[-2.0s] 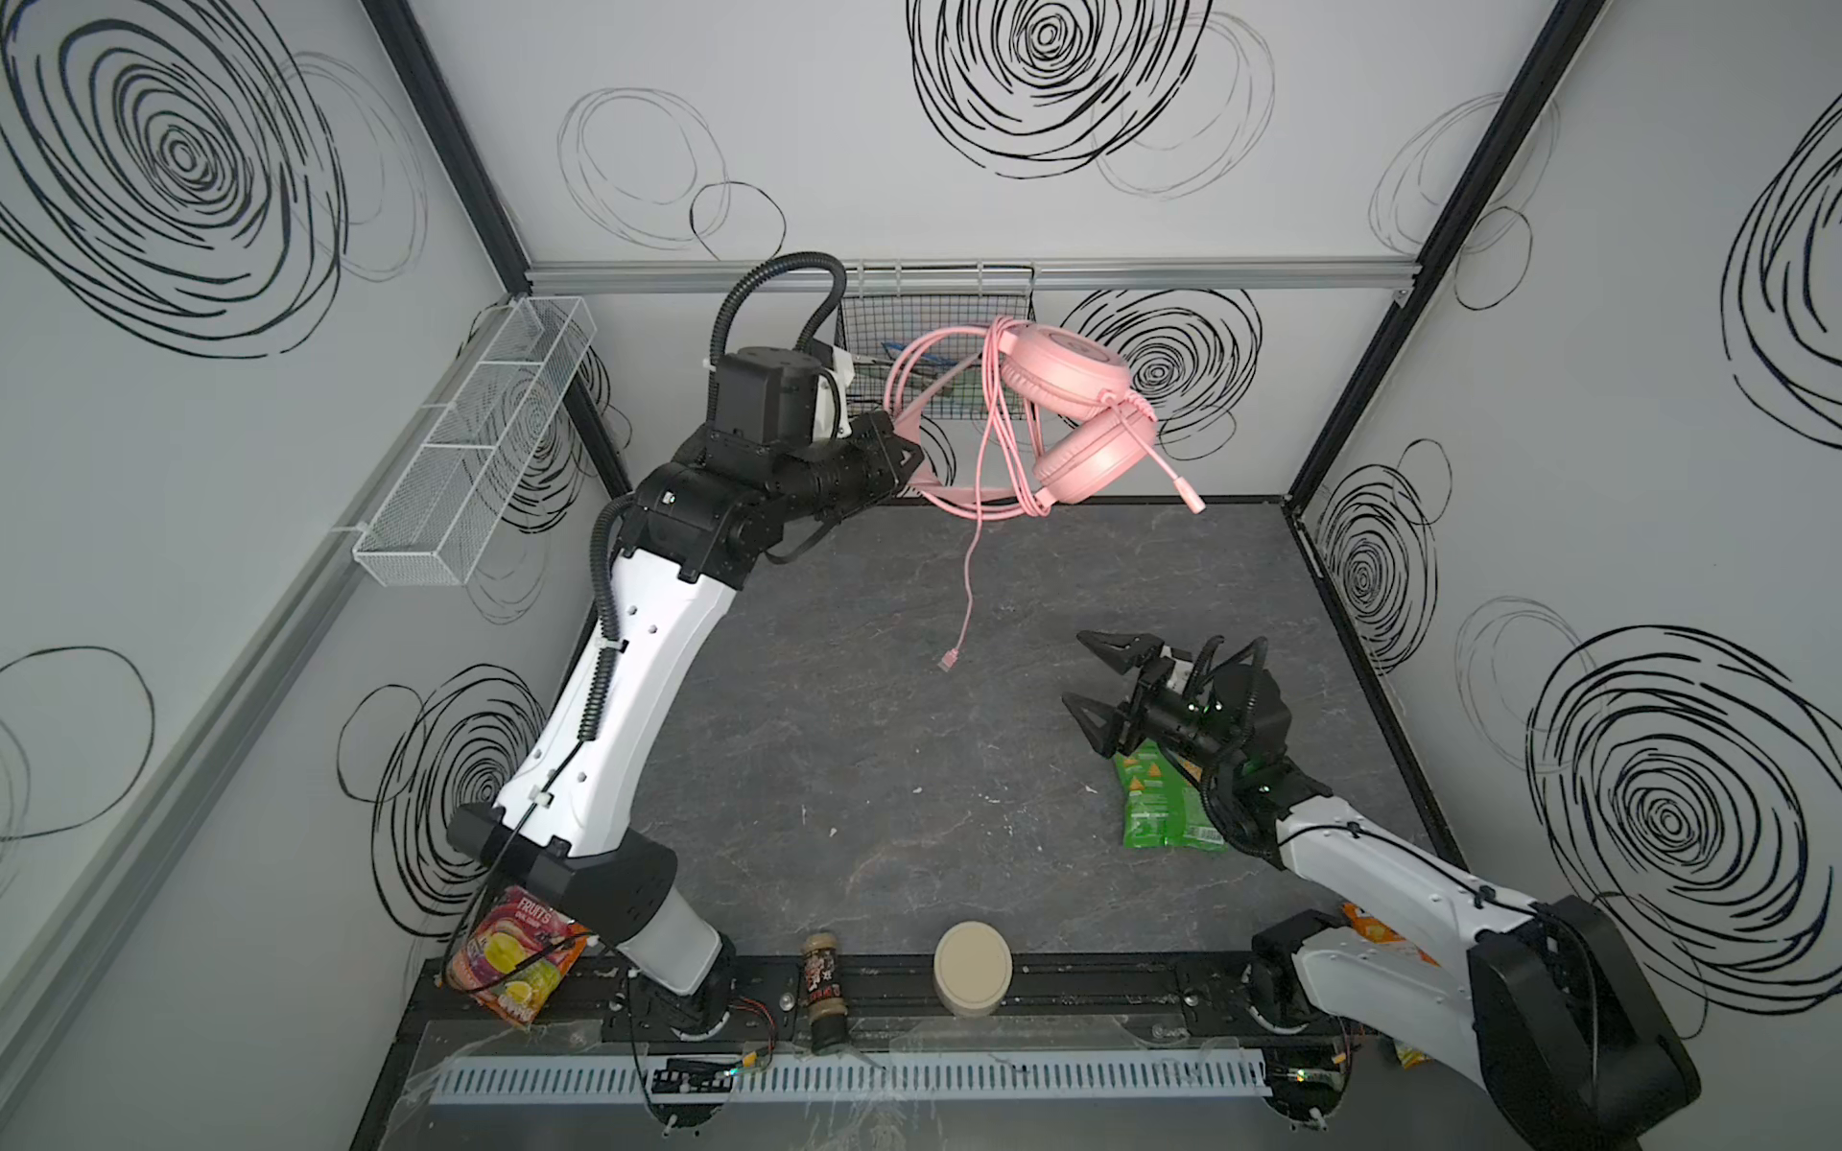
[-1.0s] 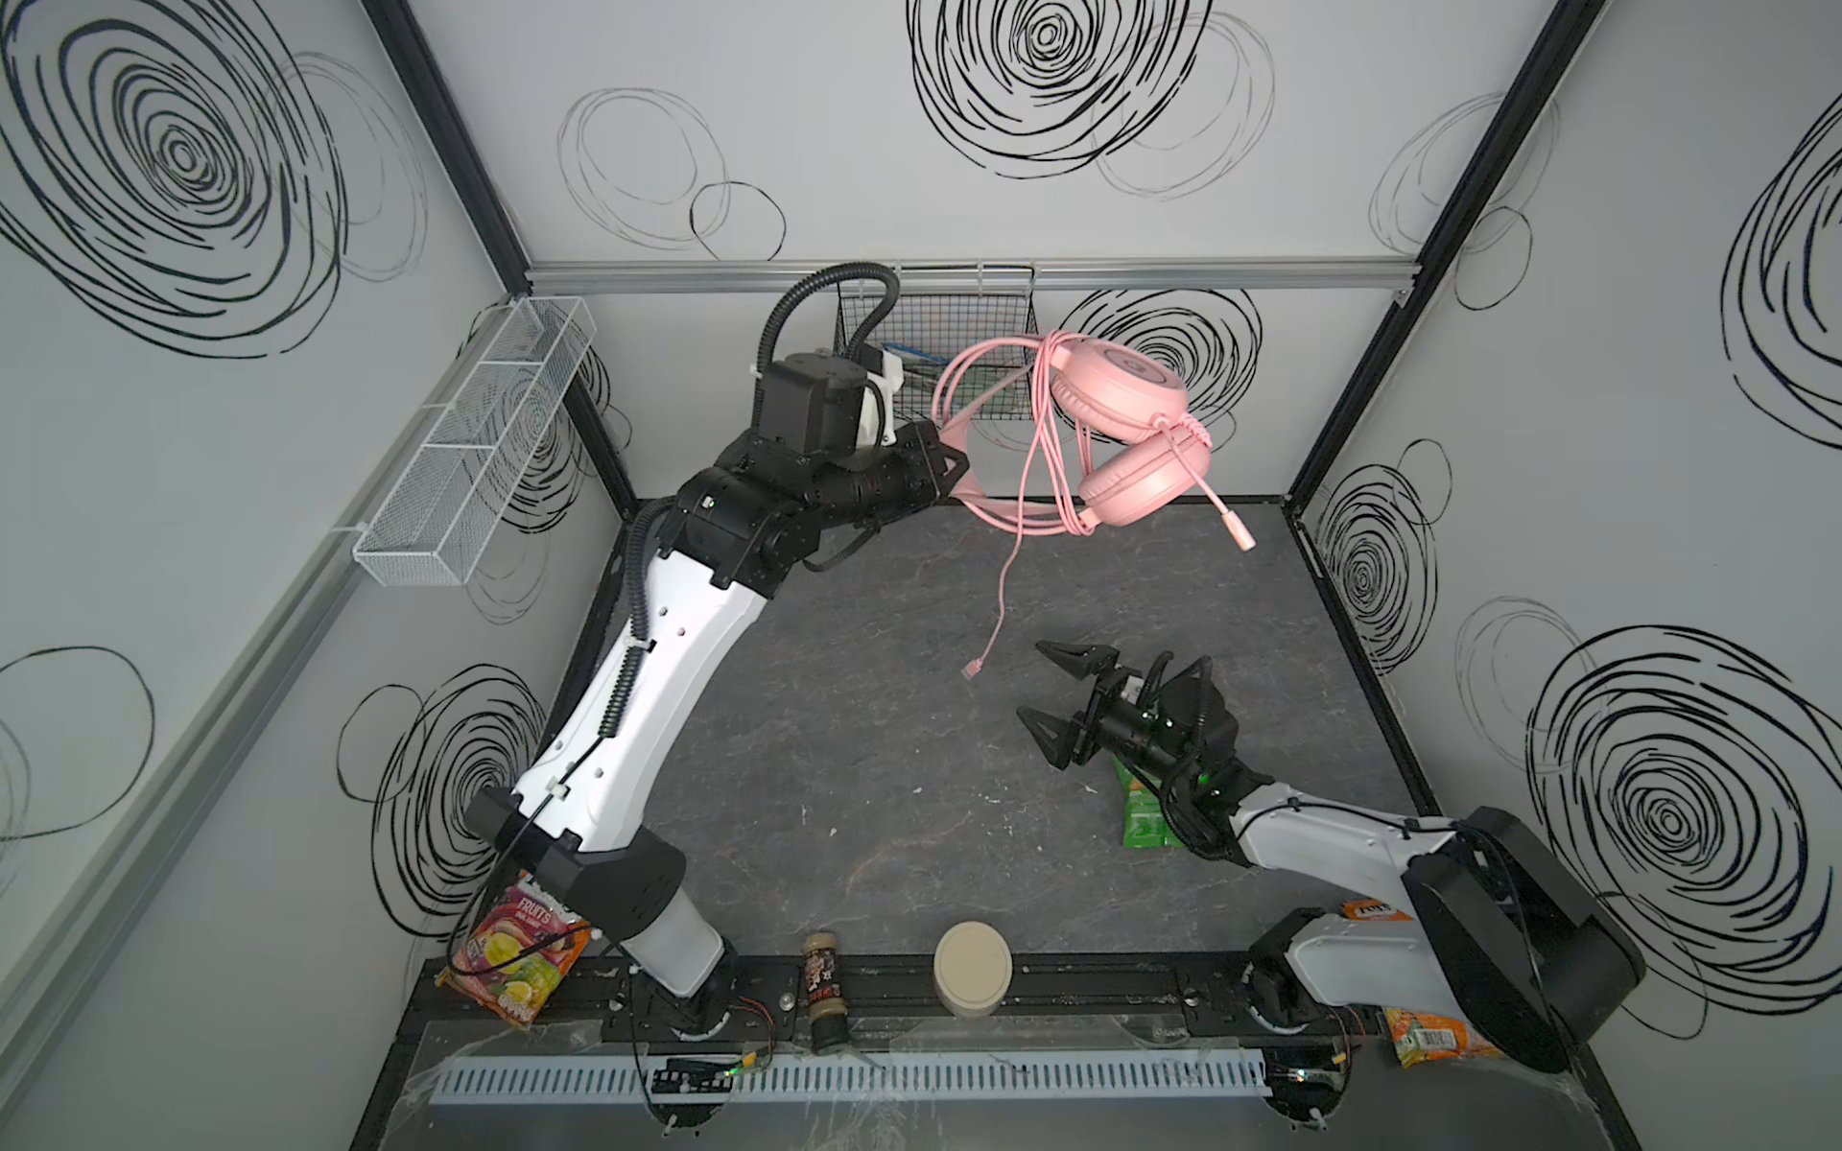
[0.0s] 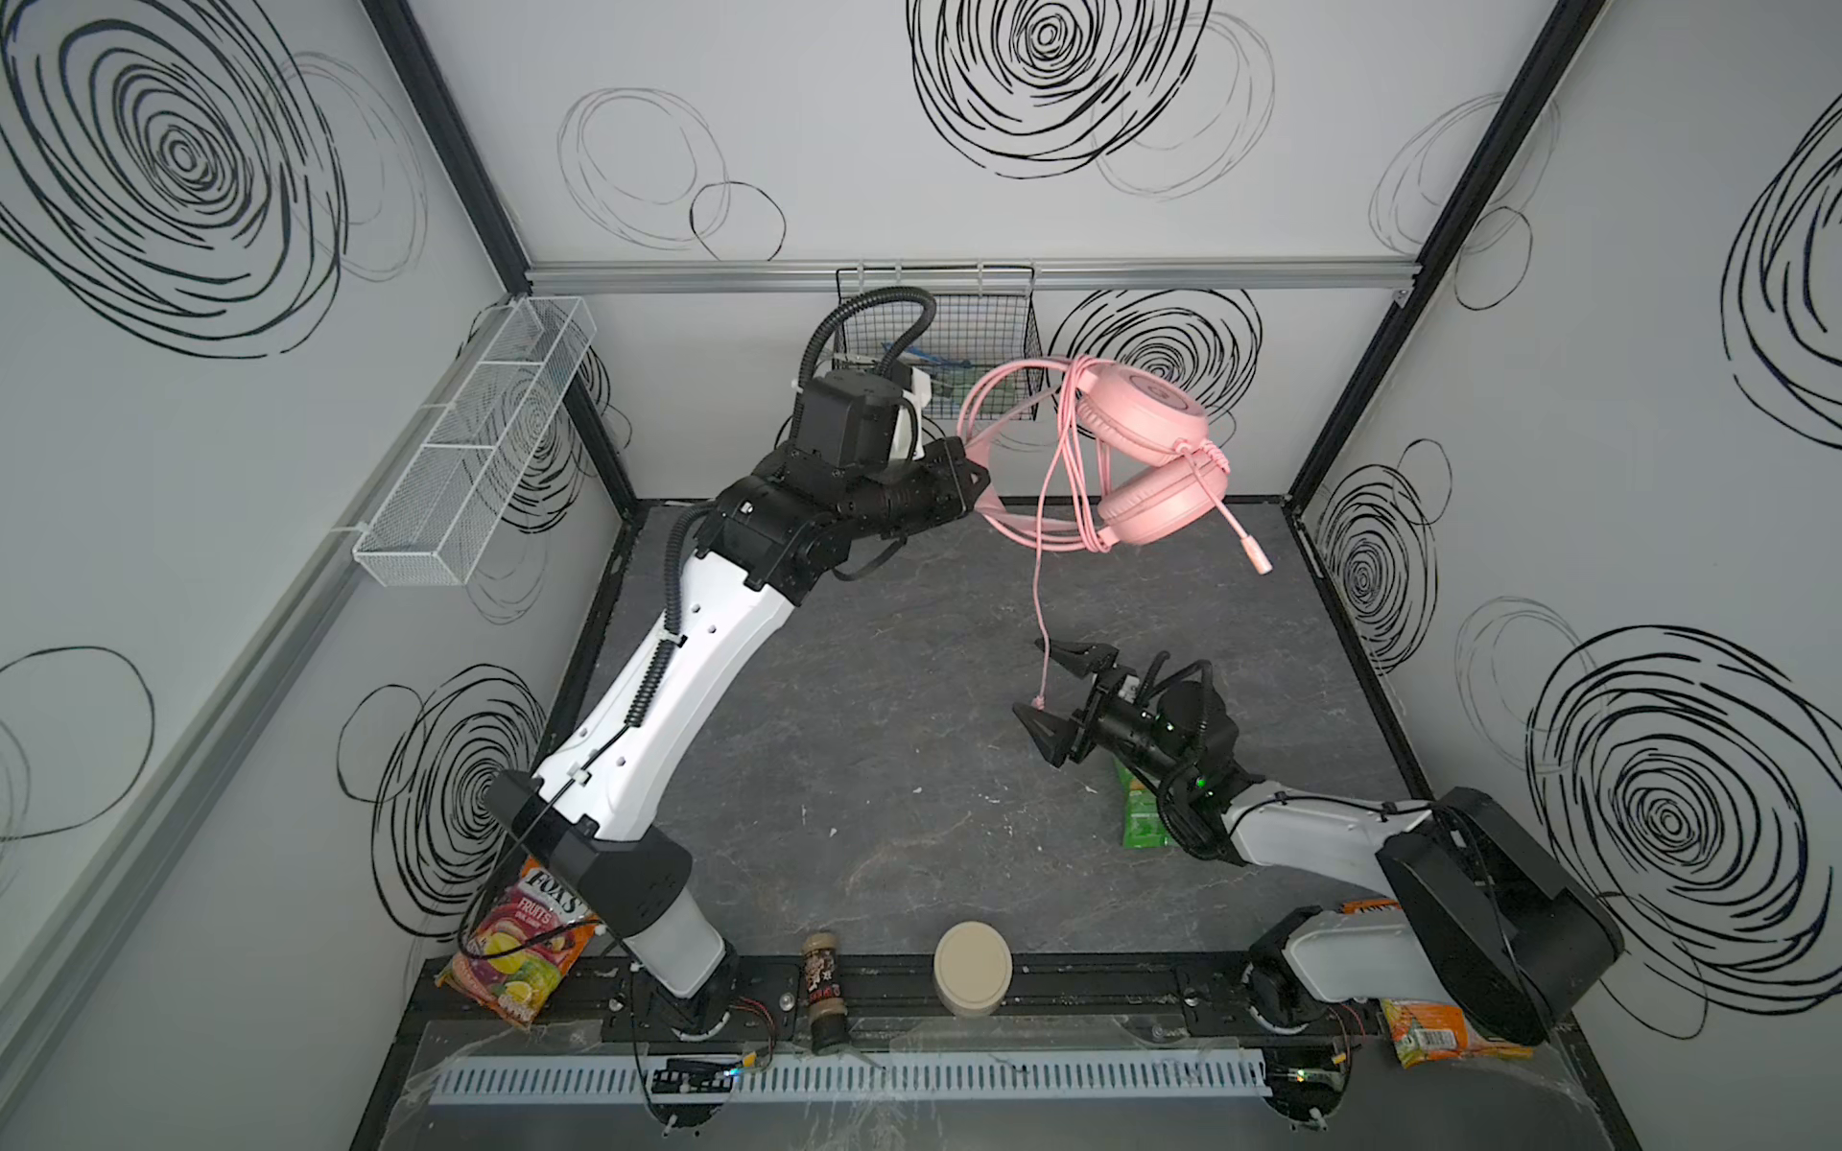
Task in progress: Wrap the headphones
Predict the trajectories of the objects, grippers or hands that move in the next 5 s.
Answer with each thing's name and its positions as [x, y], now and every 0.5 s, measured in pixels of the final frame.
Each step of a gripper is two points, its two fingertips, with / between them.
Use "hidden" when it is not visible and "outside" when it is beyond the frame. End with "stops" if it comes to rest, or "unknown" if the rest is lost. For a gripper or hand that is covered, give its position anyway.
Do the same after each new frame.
pink headphones with cable: [1108, 458] [1099, 453] [1100, 461] [1105, 466] [1050, 439] [1037, 423] [1082, 443] [1097, 441] stops
robot's left gripper: [986, 477]/[989, 475] [975, 472]/[978, 471] [985, 480]/[987, 479] [987, 488]/[990, 487] [957, 474]/[960, 473] [925, 450]/[928, 449] [970, 466]/[972, 465] [975, 454]/[977, 453] [955, 446]/[957, 445] [977, 463]/[980, 462] [982, 469]/[985, 468]
robot's right gripper: [1037, 642]/[1015, 703] [1030, 648]/[1011, 709] [1018, 641]/[998, 702] [1015, 610]/[997, 651] [1015, 604]/[994, 655] [1021, 604]/[1000, 661] [1005, 608]/[983, 669] [1013, 604]/[988, 664] [1016, 599]/[991, 660] [1014, 600]/[987, 660] [1013, 614]/[994, 656]

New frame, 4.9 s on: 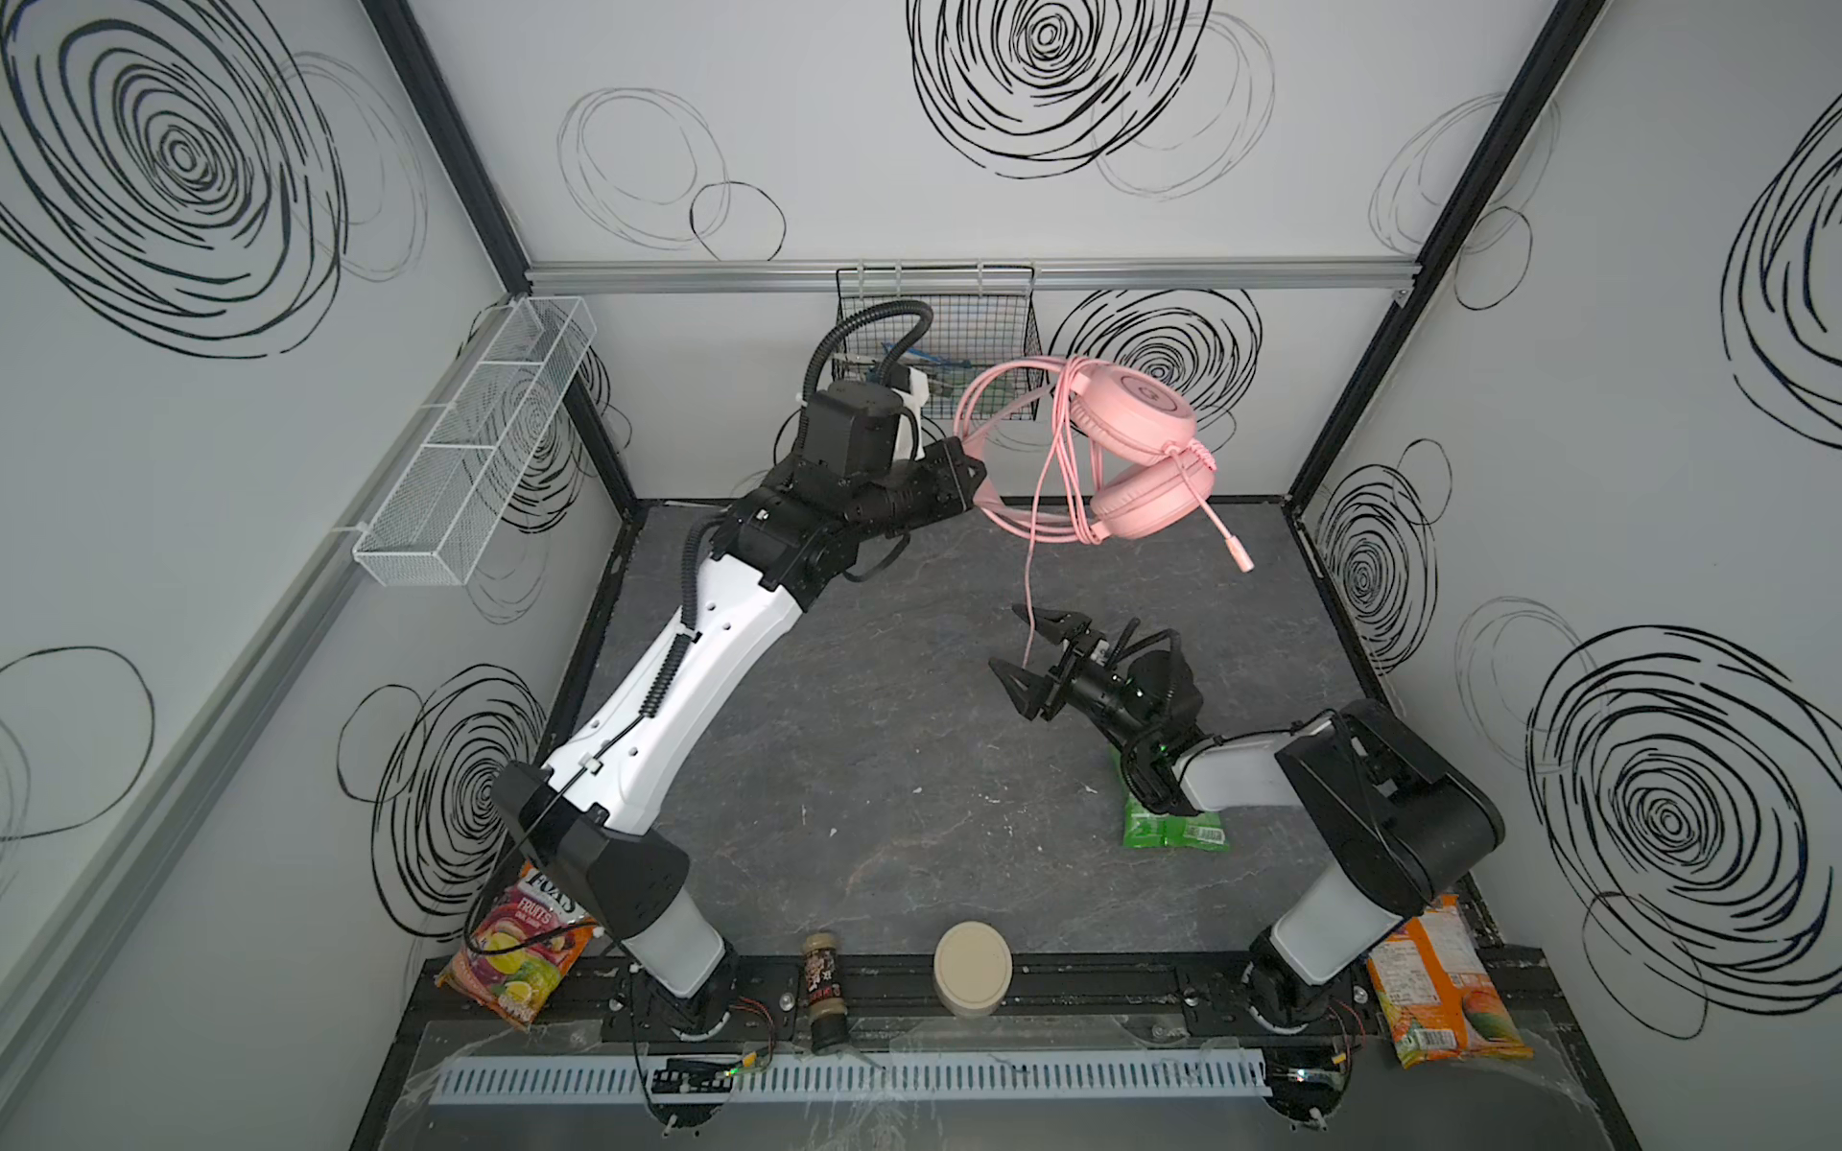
pink headphones with cable: [1097, 452] [1076, 465] [1044, 469] [1021, 490] [1038, 563] [1035, 624] [1015, 664] [994, 693] stops
robot's left gripper: [983, 470]/[985, 468] [969, 471]/[972, 470] [924, 485]/[927, 484] [902, 475]/[905, 475] [926, 532]/[929, 533] [918, 585]/[922, 586] [912, 599]/[915, 599] [902, 617]/[905, 618] [901, 628]/[904, 629] [905, 651]/[908, 652] [913, 649]/[916, 650]
robot's right gripper: [1014, 607]/[991, 658] [1009, 632]/[1009, 633] [1065, 590]/[1065, 591] [1079, 507]/[1079, 507] [1106, 450]/[1107, 450] [1070, 496]/[1071, 496] [1041, 563]/[1042, 561] [1002, 624]/[1003, 622] [991, 673]/[996, 661] [995, 701]/[998, 692] [996, 726]/[1005, 694]

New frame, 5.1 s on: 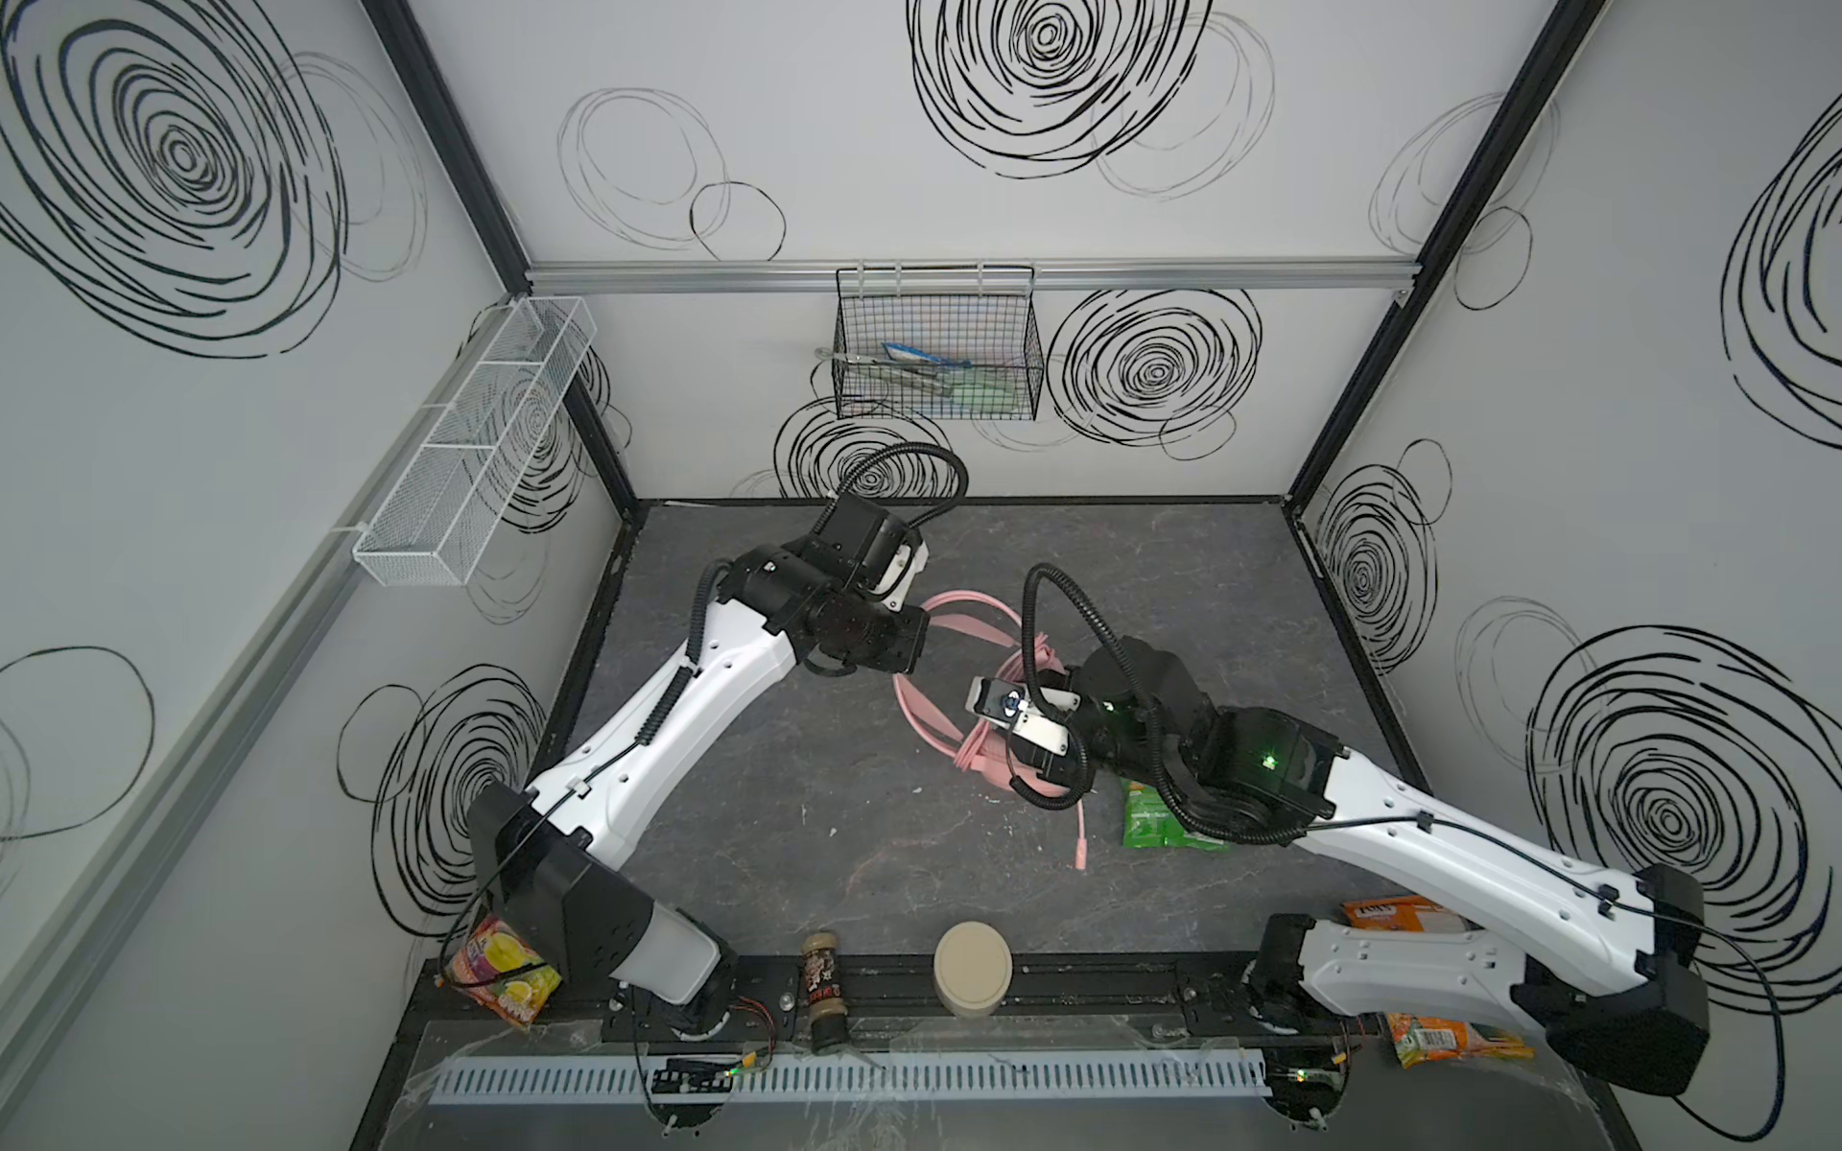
pink headphones with cable: [1004, 699] [1010, 693] [1022, 656] [1016, 652] [994, 664] [985, 675] [992, 676] [1005, 686] [1000, 681] [990, 673] [972, 664]
robot's right gripper: [996, 731]/[1006, 693] [996, 738]/[1008, 688] [986, 761]/[1001, 685] [1022, 665]/[1063, 590] [1113, 536]/[1181, 499] [1090, 604]/[1142, 580] [1040, 644]/[1083, 616] [1024, 654]/[1065, 624] [1019, 664]/[1057, 633] [1024, 665]/[1068, 626] [1055, 642]/[1111, 603]

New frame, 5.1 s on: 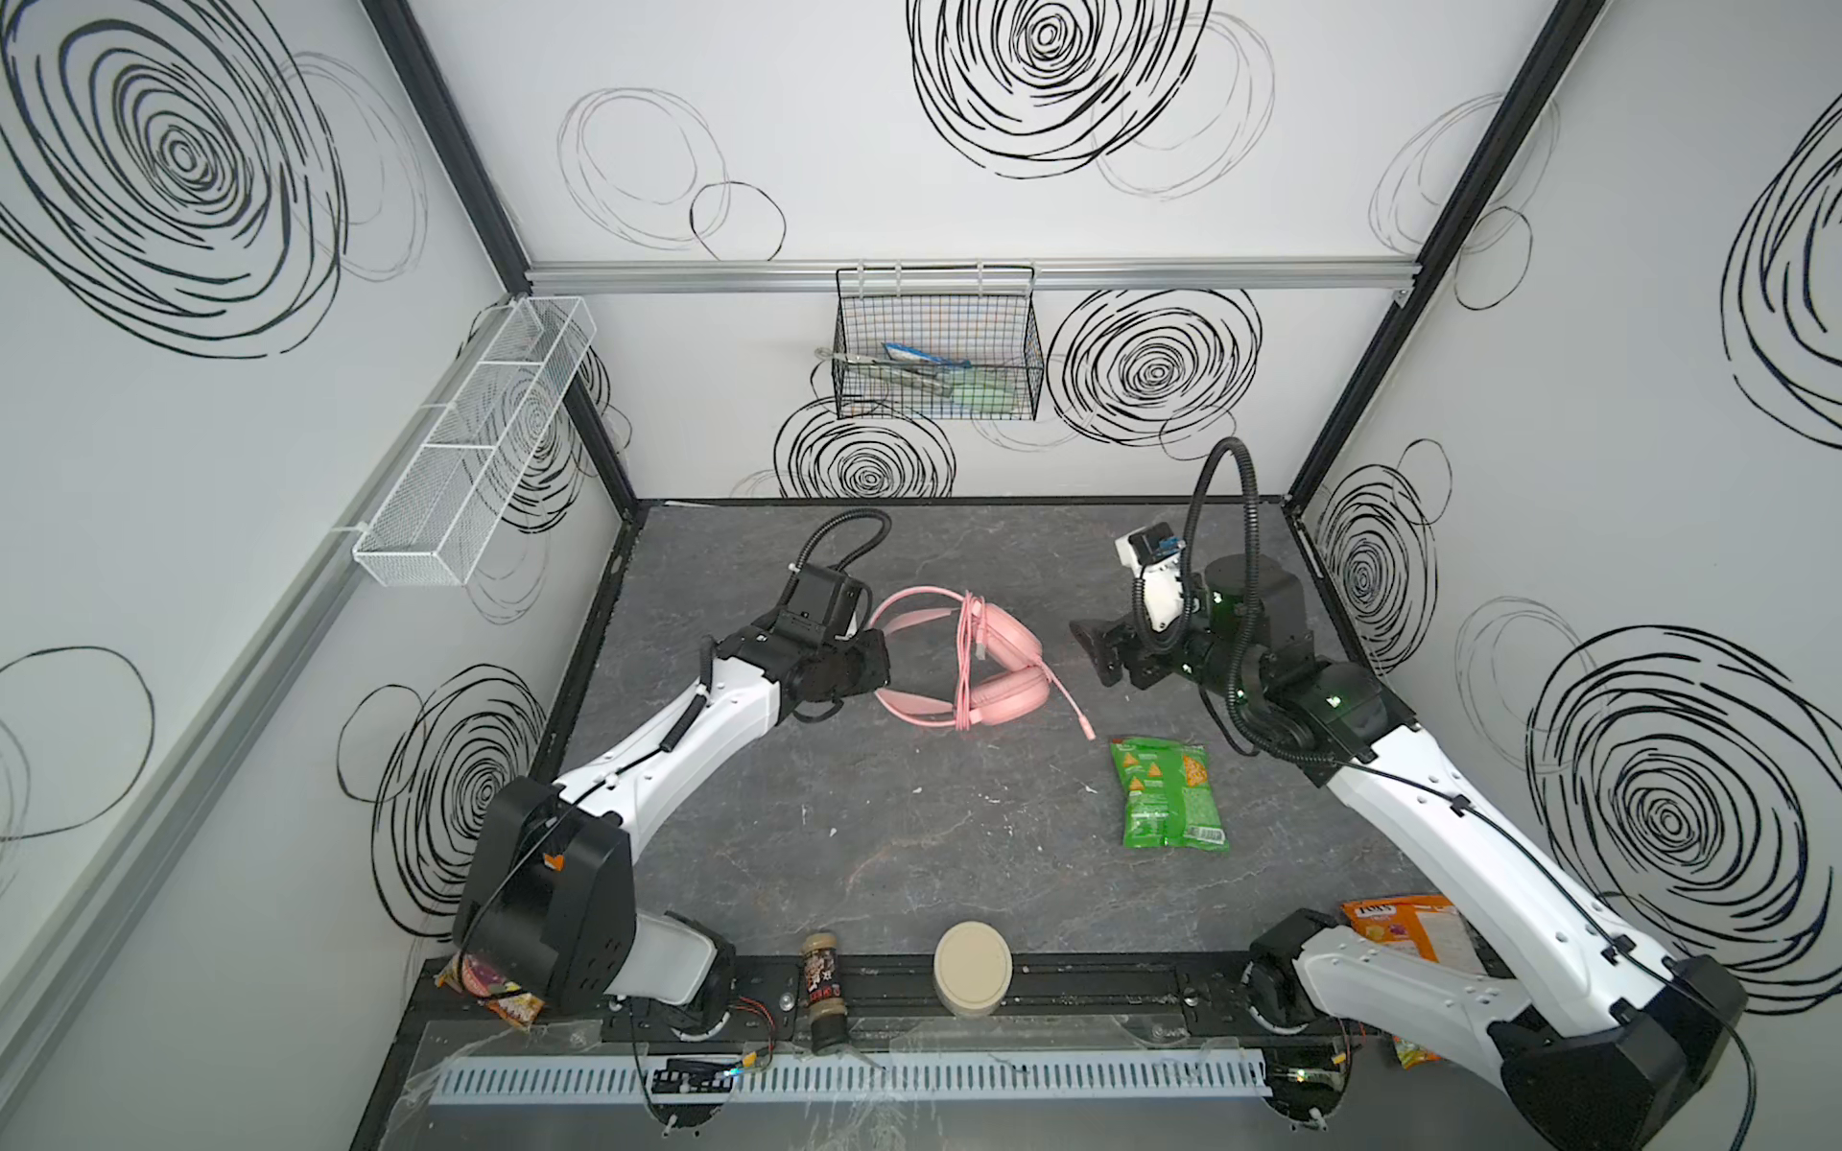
pink headphones with cable: [967, 662] [961, 645] [938, 617] [940, 615] [946, 618] [943, 620] stops
robot's left gripper: [878, 665]/[881, 665] [879, 655]/[881, 654] [860, 630]/[863, 629] [867, 636]/[869, 635] [871, 634]/[875, 631] [868, 643]/[879, 638] [860, 642]/[887, 630] [819, 639]/[871, 615] [791, 615]/[854, 607] [716, 656]/[780, 633] [681, 653]/[748, 633]
robot's right gripper: [1070, 626]/[1131, 590] [1095, 593]/[1166, 563] [1104, 580]/[1178, 555] [1106, 574]/[1181, 551] [1107, 571]/[1182, 549] [1107, 571]/[1183, 549] [1114, 564]/[1190, 543] [1142, 539]/[1221, 529] [1266, 625]/[1335, 660] [1242, 685]/[1308, 711] [1194, 648]/[1259, 658]

